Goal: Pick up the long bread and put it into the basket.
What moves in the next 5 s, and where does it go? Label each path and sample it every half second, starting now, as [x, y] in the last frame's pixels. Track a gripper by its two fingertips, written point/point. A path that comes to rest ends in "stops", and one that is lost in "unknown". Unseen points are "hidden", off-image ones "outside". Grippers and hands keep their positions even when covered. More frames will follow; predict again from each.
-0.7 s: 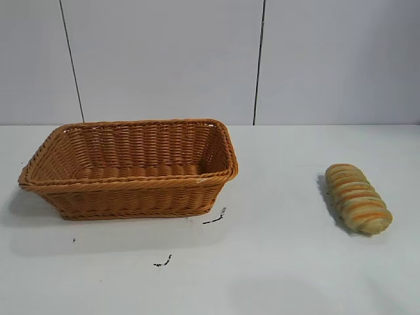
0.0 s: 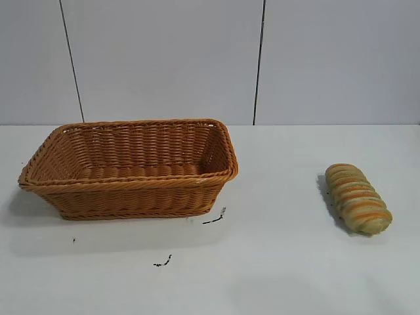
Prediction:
long striped bread: [358, 199] [358, 199] [358, 199] [358, 199] [358, 199] [358, 199] [359, 200] [315, 168] [249, 121] [183, 74] [145, 94]
black robot gripper: outside outside [406, 106]/[418, 105] [358, 109]/[412, 108] [334, 144]/[400, 140] [324, 193]/[387, 188] [337, 207]/[373, 201] [302, 176]/[323, 169] [239, 132]/[255, 124] [176, 88]/[188, 79] [141, 109]/[151, 100]

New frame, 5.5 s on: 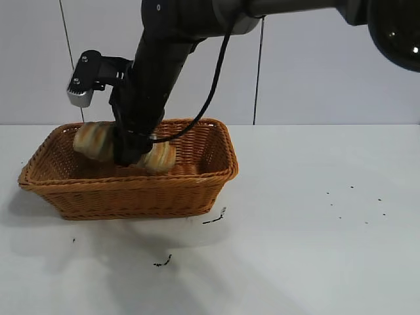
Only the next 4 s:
long striped bread: [125, 148] [119, 166] [120, 161] stops
black robot gripper: [123, 165]/[133, 156] [109, 145]/[141, 128] [129, 96]/[180, 78] [229, 78]/[280, 73] [315, 72]/[368, 75] [346, 71]/[399, 76] [371, 75]/[419, 79] outside outside

